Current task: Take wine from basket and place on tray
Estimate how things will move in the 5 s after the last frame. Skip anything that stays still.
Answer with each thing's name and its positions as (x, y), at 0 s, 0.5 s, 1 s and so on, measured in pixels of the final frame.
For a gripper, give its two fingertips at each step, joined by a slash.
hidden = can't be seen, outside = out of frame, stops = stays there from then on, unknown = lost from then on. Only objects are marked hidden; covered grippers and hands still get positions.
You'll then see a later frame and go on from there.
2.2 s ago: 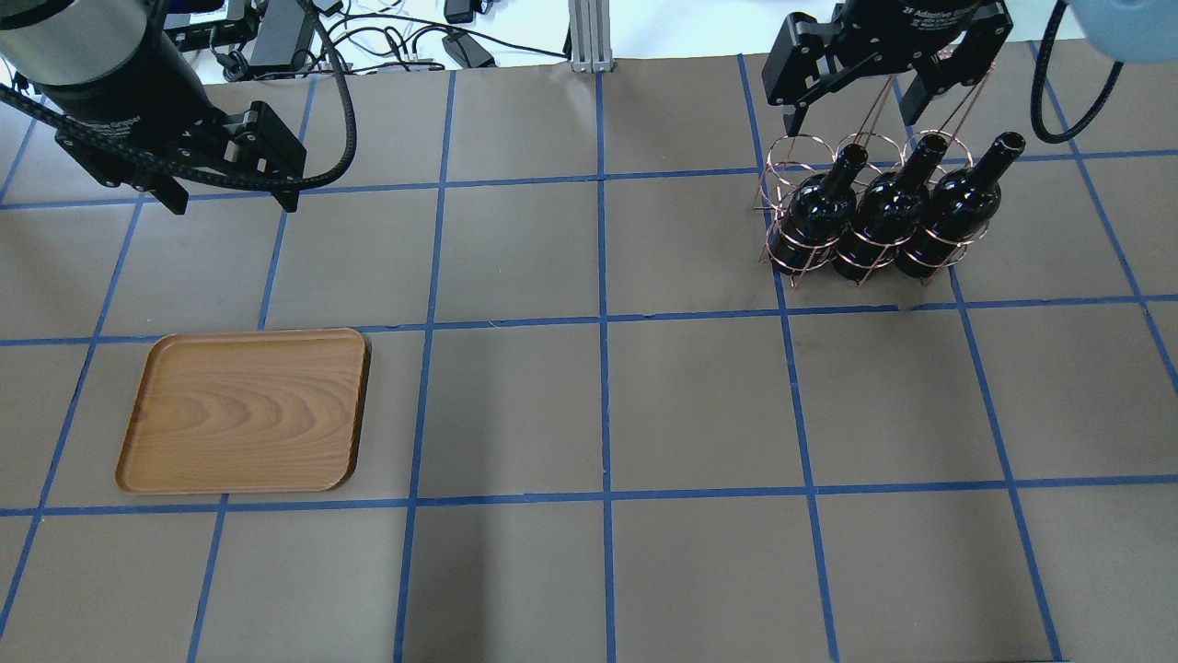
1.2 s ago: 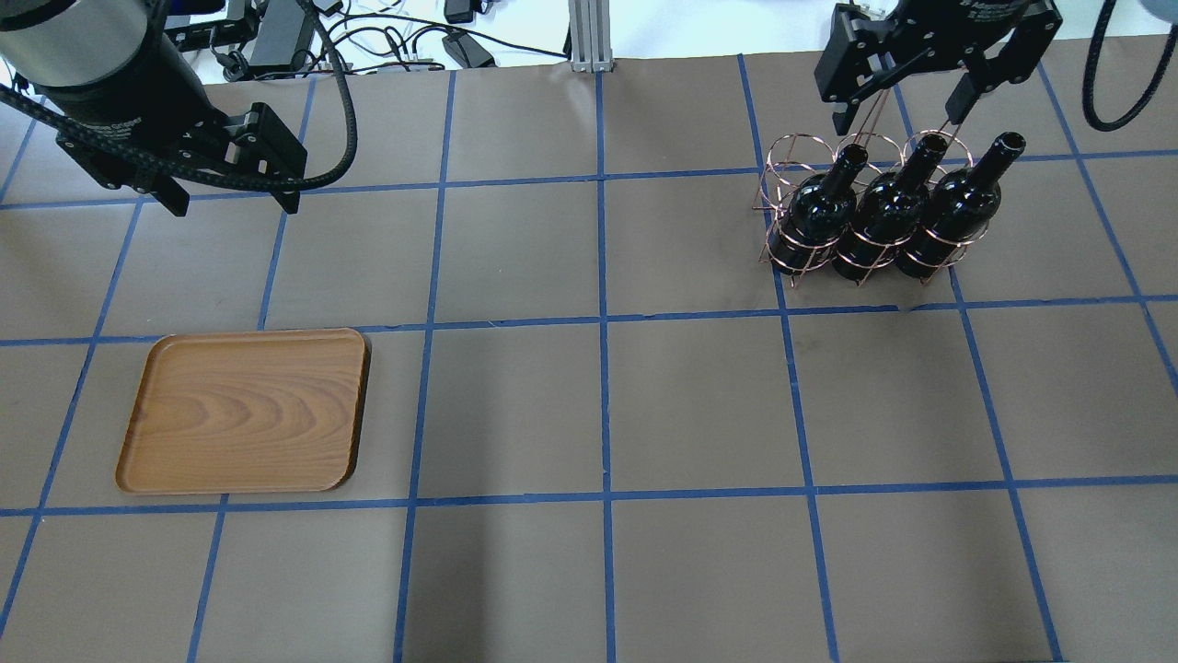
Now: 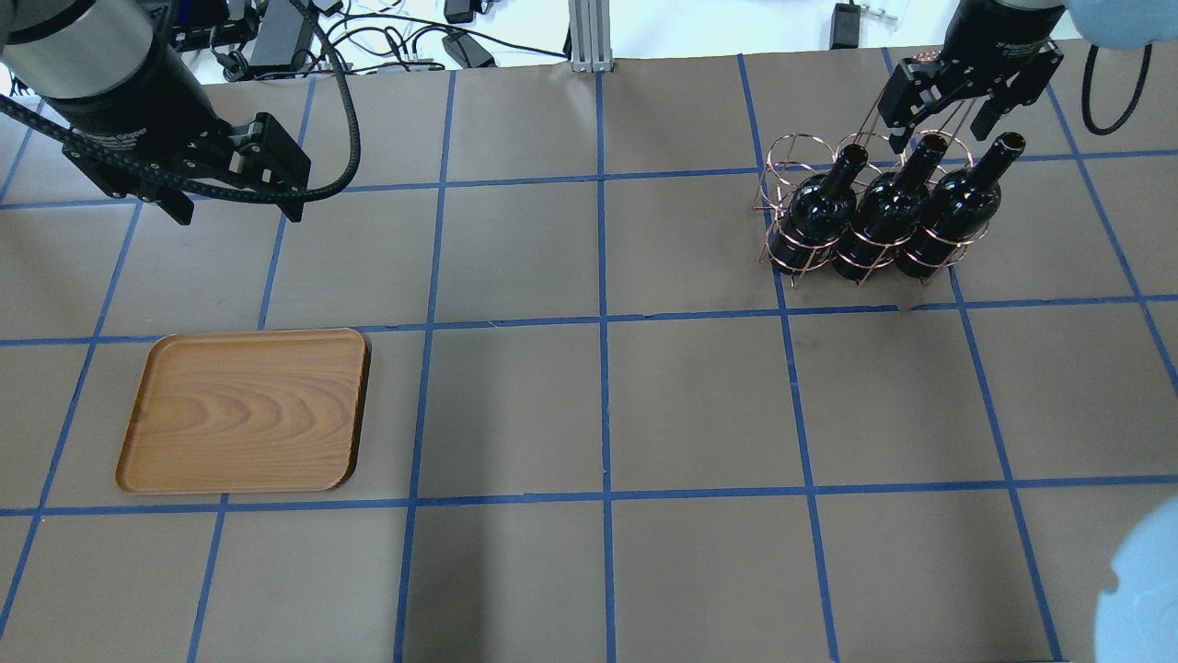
dark wine bottle: (889, 212) (889, 212) (891, 208) (906, 189) (920, 204) (859, 277) (679, 346) (553, 397) (511, 414) stops
robot's left gripper: (193, 216)/(295, 212) (194, 218)/(295, 215) (194, 219)/(295, 216) (194, 218)/(295, 215) (192, 218)/(294, 215) (190, 218)/(292, 215) (186, 216)/(288, 213) (174, 209)/(277, 205) (168, 211)/(270, 206) stops
robot's right gripper: (899, 145)/(975, 133) (900, 157)/(964, 150) (910, 165)/(938, 162) (936, 127)/(967, 123) (1000, 107)/(1038, 103) (896, 226)/(934, 224) (650, 299)/(685, 303) (528, 355)/(561, 360) (486, 384)/(518, 388) (462, 378)/(534, 386) (541, 283)/(640, 291)

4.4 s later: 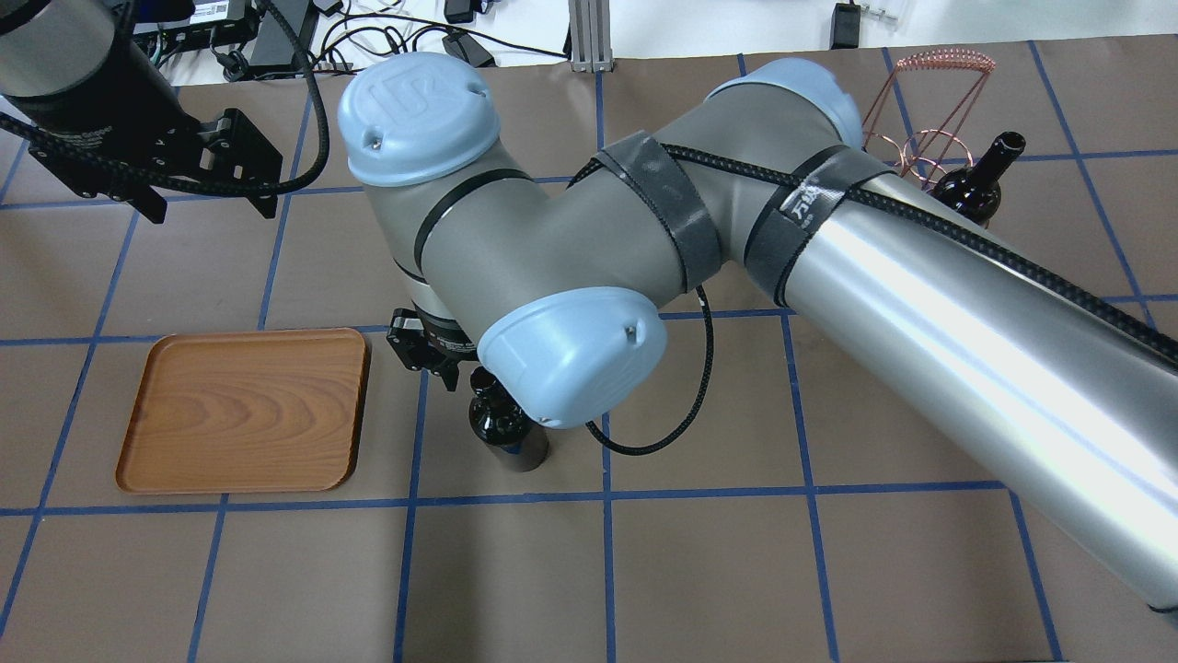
dark wine bottle: (508, 420) (508, 420) (508, 420) (508, 420) (508, 420) (508, 420) (508, 420) (508, 420) (511, 420) (517, 420) (497, 395)
robot's left gripper: (166, 214)/(269, 209) (168, 216)/(270, 211) (217, 237)/(317, 237) (349, 302)/(444, 312) (435, 363)/(523, 381) (458, 384)/(537, 405) (461, 396)/(533, 417) (470, 394)/(528, 412) (475, 398)/(523, 413) (487, 400)/(515, 409) (459, 365)/(487, 374)
robot's right gripper: (467, 383)/(527, 390) (513, 300)/(611, 309) (680, 218)/(787, 219) (748, 198)/(858, 193) (782, 190)/(893, 178) (796, 198)/(908, 186) (796, 199)/(908, 186) (795, 200)/(907, 187) (792, 196)/(905, 190) (794, 195)/(910, 194) (810, 153)/(927, 155)

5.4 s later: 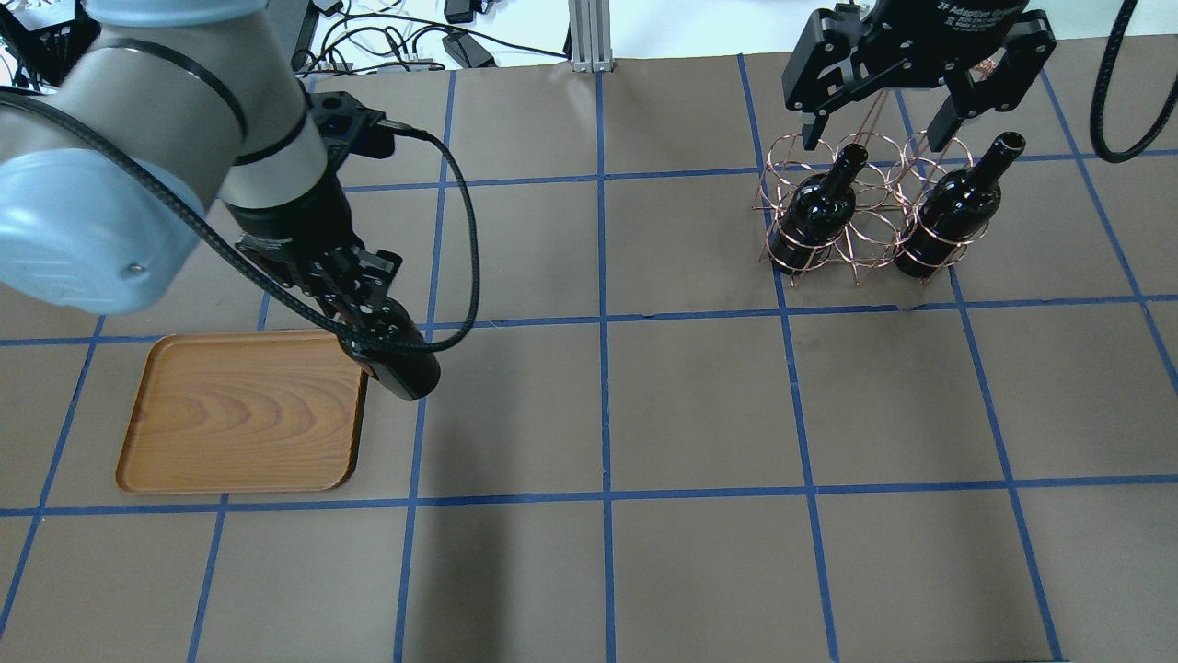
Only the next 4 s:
dark wine bottle: (383, 343) (243, 334) (197, 351) (204, 362) stops
robot's left gripper: (342, 312)/(371, 320) (183, 298)/(212, 302) (128, 319)/(155, 322) (136, 329)/(162, 333) (124, 326)/(170, 331) (62, 281)/(152, 283) (129, 222)/(233, 222) (230, 217)/(334, 219) (246, 217)/(351, 218)
robot's right gripper: (812, 141)/(928, 143) (811, 144)/(926, 145) (811, 148)/(926, 149) (809, 150)/(925, 151) (808, 154)/(924, 155) (808, 155)/(924, 156) (808, 156)/(924, 157) (808, 157)/(923, 158) (812, 165)/(927, 165)

